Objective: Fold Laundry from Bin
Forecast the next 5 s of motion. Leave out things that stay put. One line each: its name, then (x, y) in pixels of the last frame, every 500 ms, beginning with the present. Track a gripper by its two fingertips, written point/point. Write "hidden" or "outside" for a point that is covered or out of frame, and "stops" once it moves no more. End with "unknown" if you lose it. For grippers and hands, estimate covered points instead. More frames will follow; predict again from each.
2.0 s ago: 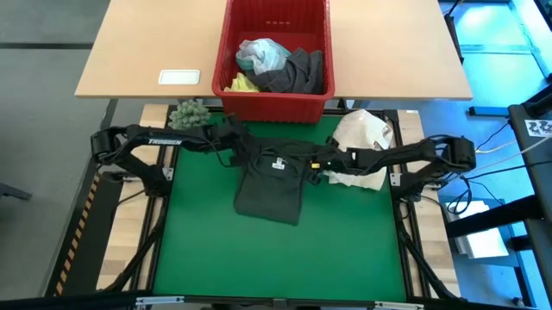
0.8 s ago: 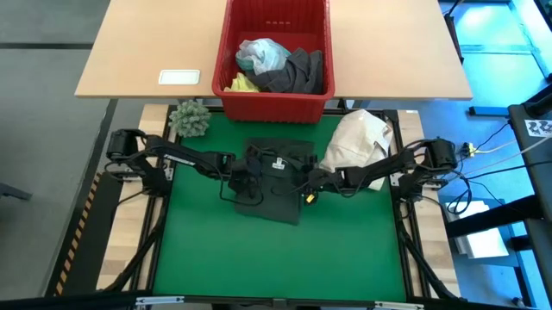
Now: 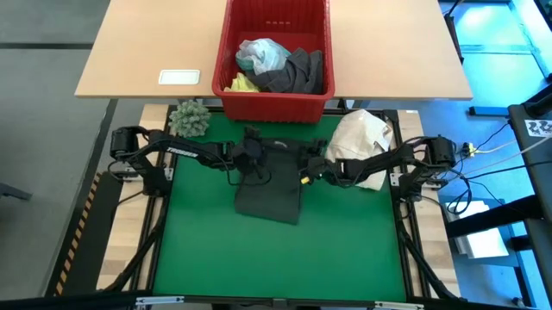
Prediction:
dark green t-shirt: (273, 179) (273, 177) (273, 175) (273, 175) (273, 175) (273, 175) (273, 175) (273, 175) (273, 175) (273, 175) (268, 199)
robot's left gripper: (262, 139)/(261, 143) (261, 137)/(260, 141) (260, 132)/(258, 140) (258, 167)/(255, 178) (249, 213)/(246, 225) (249, 209)/(246, 225) (249, 204)/(247, 219) (243, 202)/(241, 217) (246, 198)/(244, 212) (247, 202)/(246, 212) (241, 235)/(241, 235)
robot's right gripper: (300, 150)/(301, 145) (302, 146)/(304, 141) (300, 148)/(303, 143) (286, 182)/(286, 176) (286, 230)/(286, 222) (289, 237)/(287, 220) (291, 232)/(289, 215) (292, 225)/(291, 210) (294, 219)/(293, 205) (294, 217)/(294, 214) (295, 239)/(295, 238)

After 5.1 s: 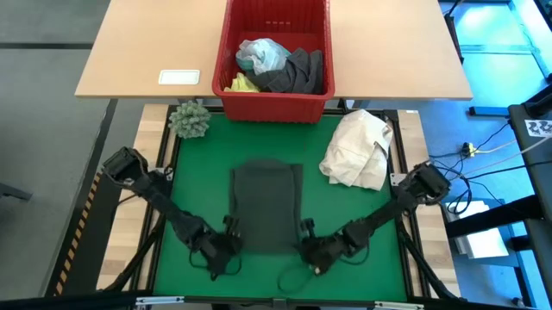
dark green t-shirt: (266, 207) (266, 231) (260, 233) (256, 232) (252, 231) (249, 226) (248, 215) (248, 210) (247, 208) stops
robot's left gripper: (240, 247)/(240, 247) (243, 273)/(243, 273) (234, 282)/(234, 282) (229, 291)/(229, 291) (223, 262)/(223, 262) (217, 237)/(217, 237) (218, 215)/(218, 215) (215, 209)/(216, 214) (216, 191)/(218, 201) (221, 180)/(224, 190) (229, 197)/(230, 209)
robot's right gripper: (294, 251)/(294, 250) (289, 261)/(289, 261) (290, 259)/(290, 259) (288, 255)/(288, 255) (276, 224)/(276, 224) (272, 201)/(272, 201) (272, 194)/(272, 194) (271, 195)/(271, 195) (272, 195)/(272, 195) (273, 192)/(274, 185) (264, 200)/(265, 190)

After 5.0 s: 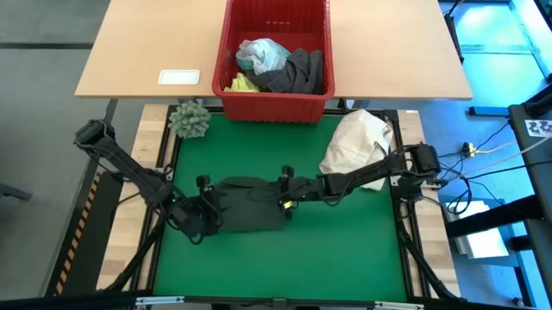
dark green t-shirt: (247, 204) (247, 204) (245, 204) (243, 204) (242, 205) (240, 207) (239, 209) (241, 215) stops
robot's left gripper: (229, 197)/(230, 209) (228, 204)/(230, 215) (234, 208)/(237, 219) (236, 227)/(237, 238) (212, 216)/(215, 226) (201, 217)/(201, 228) (192, 203)/(194, 213) (197, 182)/(199, 192) (199, 183)/(201, 193) (204, 190)/(206, 196) (211, 200)/(211, 200)
robot's right gripper: (264, 200)/(265, 190) (258, 204)/(258, 194) (257, 202)/(257, 194) (259, 195)/(259, 194) (276, 193)/(276, 193) (273, 198)/(273, 198) (263, 187)/(263, 187) (265, 219)/(265, 219) (276, 218)/(276, 218) (247, 211)/(247, 211) (241, 212)/(241, 212)

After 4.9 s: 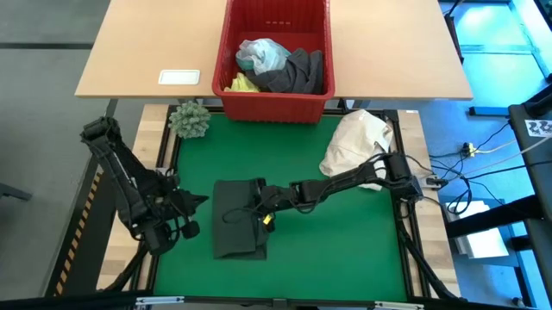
dark green t-shirt: (241, 220) (243, 221) (249, 227) (258, 232) (286, 237) (313, 242) (337, 246) (337, 246) (337, 246) (339, 246) (349, 248)
robot's left gripper: (209, 198)/(209, 198) (212, 203)/(212, 203) (212, 205)/(212, 205) (213, 207)/(213, 207) (213, 208)/(213, 208) (213, 209)/(213, 209) (213, 211)/(213, 211) (213, 211)/(213, 212) (213, 211)/(213, 211) (216, 205)/(216, 205) (218, 200)/(218, 200)
robot's right gripper: (243, 212)/(243, 212) (255, 217)/(255, 217) (273, 232)/(273, 232) (244, 234)/(244, 234) (272, 236)/(272, 236) (322, 245)/(322, 245) (330, 247)/(330, 247) (294, 246)/(294, 246) (290, 251)/(290, 251) (302, 242)/(302, 242) (316, 234)/(316, 234)

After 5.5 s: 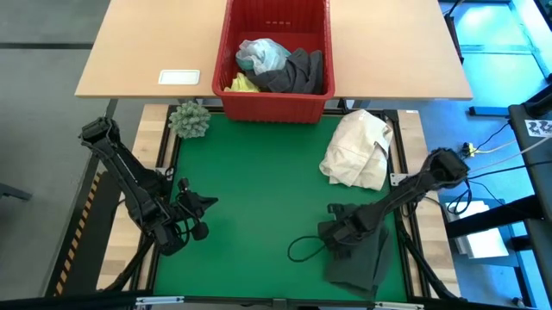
dark green t-shirt: (359, 250) (364, 254) (366, 254) (373, 248) stops
robot's left gripper: (218, 200)/(218, 201) (218, 200)/(218, 201) (219, 200)/(219, 200) (221, 195)/(221, 195) (222, 197)/(222, 197) (224, 199)/(224, 199) (230, 191)/(230, 191) (234, 165)/(234, 165) stops
robot's right gripper: (328, 237)/(328, 237) (325, 252)/(325, 252) (345, 270)/(345, 270) (364, 265)/(364, 265) (362, 270)/(362, 270) (338, 244)/(338, 244) (301, 213)/(301, 213) (284, 189)/(284, 189) stops

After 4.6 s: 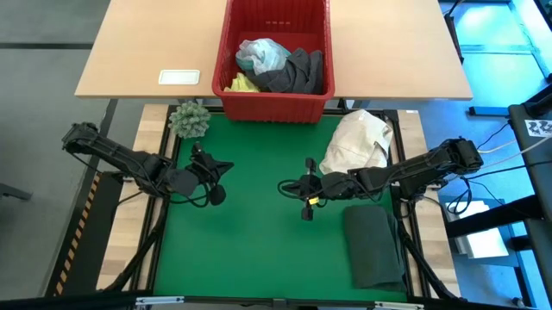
robot's left gripper: (235, 165)/(235, 165) (235, 165)/(235, 165) (235, 165)/(235, 165) (233, 159)/(233, 159) (236, 144)/(236, 144) (230, 117)/(230, 117) (230, 97)/(233, 102) (233, 90)/(238, 98) (232, 82)/(238, 92) (235, 85)/(240, 95) (239, 86)/(244, 97)
robot's right gripper: (282, 188)/(282, 188) (282, 188)/(282, 188) (282, 188)/(282, 188) (279, 182)/(279, 182) (283, 153)/(283, 153) (289, 132)/(289, 132) (294, 119)/(294, 119) (294, 117)/(294, 117) (287, 126)/(292, 118) stops

